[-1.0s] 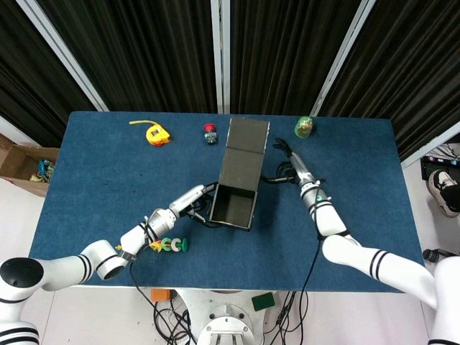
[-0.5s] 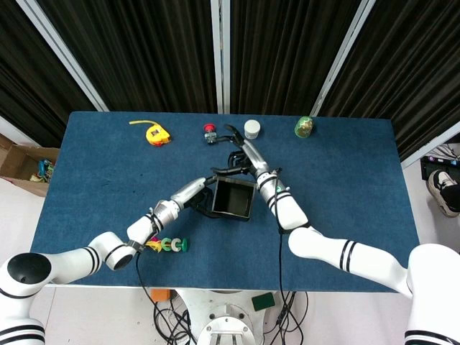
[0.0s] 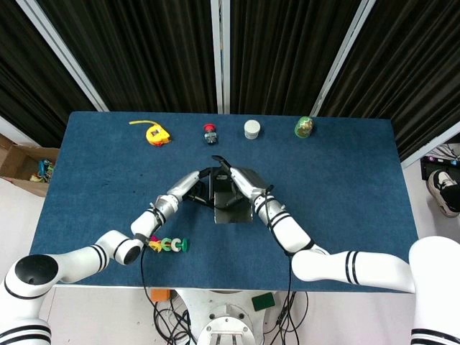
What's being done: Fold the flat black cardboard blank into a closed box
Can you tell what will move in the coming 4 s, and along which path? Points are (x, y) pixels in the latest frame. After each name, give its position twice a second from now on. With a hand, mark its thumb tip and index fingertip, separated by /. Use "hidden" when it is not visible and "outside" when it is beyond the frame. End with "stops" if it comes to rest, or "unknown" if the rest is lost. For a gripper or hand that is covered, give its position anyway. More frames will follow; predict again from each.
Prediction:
black cardboard box: (232, 196) (226, 191) (218, 198) (213, 204) (212, 204) (208, 202) (205, 195) (206, 193) (208, 194)
left robot hand: (213, 206)/(214, 168) (208, 202)/(211, 163) (199, 208)/(204, 170) (194, 214)/(195, 174) (185, 214)/(184, 172) (160, 209)/(165, 164) (143, 198)/(147, 151) (128, 191)/(128, 143) (90, 202)/(82, 152)
right robot hand: (218, 208)/(212, 157) (223, 203)/(213, 155) (223, 204)/(213, 158) (224, 208)/(211, 163) (223, 209)/(209, 169) (221, 210)/(209, 178) (217, 205)/(210, 183) (221, 198)/(210, 179) (279, 194)/(269, 163)

